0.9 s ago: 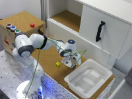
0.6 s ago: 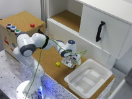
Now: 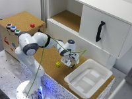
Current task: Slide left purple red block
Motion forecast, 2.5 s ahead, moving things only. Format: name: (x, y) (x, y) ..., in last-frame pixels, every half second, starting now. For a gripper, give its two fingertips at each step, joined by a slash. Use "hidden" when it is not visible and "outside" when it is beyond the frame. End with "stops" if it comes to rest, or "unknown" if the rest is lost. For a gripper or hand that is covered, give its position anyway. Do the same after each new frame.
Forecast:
gripper: (71, 62)/(71, 62) (69, 60)/(69, 60) (66, 58)/(66, 58) (68, 59)/(68, 59) (68, 60)/(68, 60) (66, 59)/(65, 59)

